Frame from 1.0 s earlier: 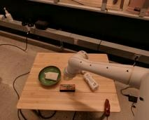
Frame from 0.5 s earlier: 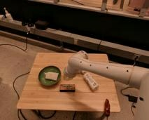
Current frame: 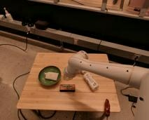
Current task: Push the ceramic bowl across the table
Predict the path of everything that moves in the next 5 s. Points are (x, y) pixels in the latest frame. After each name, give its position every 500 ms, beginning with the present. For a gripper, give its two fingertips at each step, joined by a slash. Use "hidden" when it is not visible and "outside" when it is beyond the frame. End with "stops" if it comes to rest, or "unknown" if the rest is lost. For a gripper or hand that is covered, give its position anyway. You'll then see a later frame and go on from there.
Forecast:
robot's right gripper: (67, 80)/(65, 80) (67, 80)/(65, 80) (67, 80)/(65, 80) (67, 80)/(65, 80) (68, 75)/(66, 75) (66, 71)/(64, 70) (61, 70)/(60, 69) (57, 68)/(55, 67) (53, 68)/(51, 68) (53, 69)/(51, 69) (54, 72)/(52, 72)

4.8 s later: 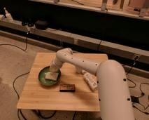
green ceramic bowl: (50, 76) (50, 76) (51, 75) (55, 72) (60, 70) (65, 68) (70, 68) (75, 69) (77, 72) (78, 73) (79, 75)
white sponge: (51, 76) (52, 76) (53, 75) (57, 72) (62, 70) (67, 69) (72, 69) (75, 70) (76, 73) (77, 74) (78, 77)
white cup: (79, 67) (79, 67) (79, 67) (79, 67) (79, 67) (84, 66) (88, 66) (90, 67) (91, 67) (92, 67) hidden
robot's right gripper: (53, 72)/(51, 71) (55, 71)/(53, 71) (58, 70)/(56, 70) (62, 68)/(61, 68) (67, 68)/(66, 68) (73, 68)/(72, 67) (78, 70)/(77, 69) (82, 72)/(80, 71) (82, 79)/(81, 78) (83, 80)/(81, 79) (83, 83)/(81, 82)

